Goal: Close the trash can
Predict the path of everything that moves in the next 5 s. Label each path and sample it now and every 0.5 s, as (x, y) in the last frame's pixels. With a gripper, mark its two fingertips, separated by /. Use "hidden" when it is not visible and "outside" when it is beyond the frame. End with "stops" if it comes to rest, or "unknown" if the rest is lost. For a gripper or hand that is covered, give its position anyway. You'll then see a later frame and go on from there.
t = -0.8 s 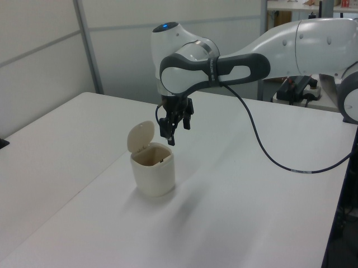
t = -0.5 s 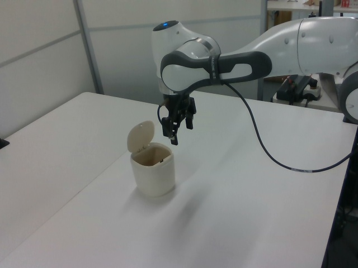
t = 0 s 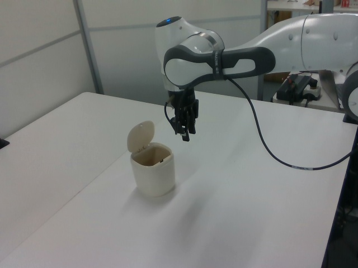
cream trash can lid: (141, 136) (141, 136) (141, 136) (141, 136) (142, 137) (148, 147) (152, 153) stops
gripper: (193, 133)/(186, 140) (190, 137)/(190, 137) (177, 126)/(176, 126) (141, 104)/(141, 104) (134, 119)/(133, 119) (143, 144)/(143, 144) (158, 159)/(157, 160) (160, 156)/(159, 157) (171, 136)/(166, 141) (184, 129)/(173, 141) (189, 129)/(176, 143)

